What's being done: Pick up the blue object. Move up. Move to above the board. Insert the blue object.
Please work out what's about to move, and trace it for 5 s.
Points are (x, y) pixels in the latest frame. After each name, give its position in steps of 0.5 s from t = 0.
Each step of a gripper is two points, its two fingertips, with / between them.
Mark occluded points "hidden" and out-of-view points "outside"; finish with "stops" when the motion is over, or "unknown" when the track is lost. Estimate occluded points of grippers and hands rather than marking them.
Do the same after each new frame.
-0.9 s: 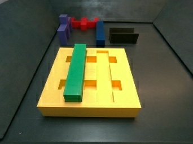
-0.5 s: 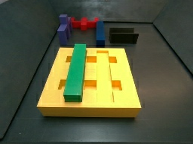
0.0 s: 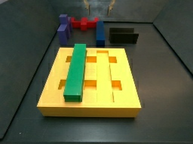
blue rectangular bar: (100, 33) (100, 33) (98, 33) (96, 33) (96, 33) (97, 33) (98, 31) (98, 13) hidden hidden hidden
robot gripper: (89, 15)/(109, 16) (89, 29)/(107, 29) (90, 31)/(104, 32) (91, 34)/(101, 34) (91, 34)/(101, 34) (92, 34)/(102, 34) (92, 31)/(102, 31) (93, 13)/(103, 14) outside outside outside

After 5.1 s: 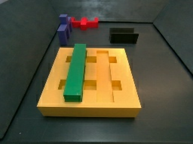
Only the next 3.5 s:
blue rectangular bar: hidden hidden (111, 7) (109, 26) (106, 51) (106, 61) (105, 67) (105, 72)
robot gripper: outside outside (99, 7)/(120, 8) (98, 26)/(118, 27) (97, 50)/(116, 51) (97, 60)/(115, 61) (97, 66)/(114, 67) (97, 71)/(113, 71)

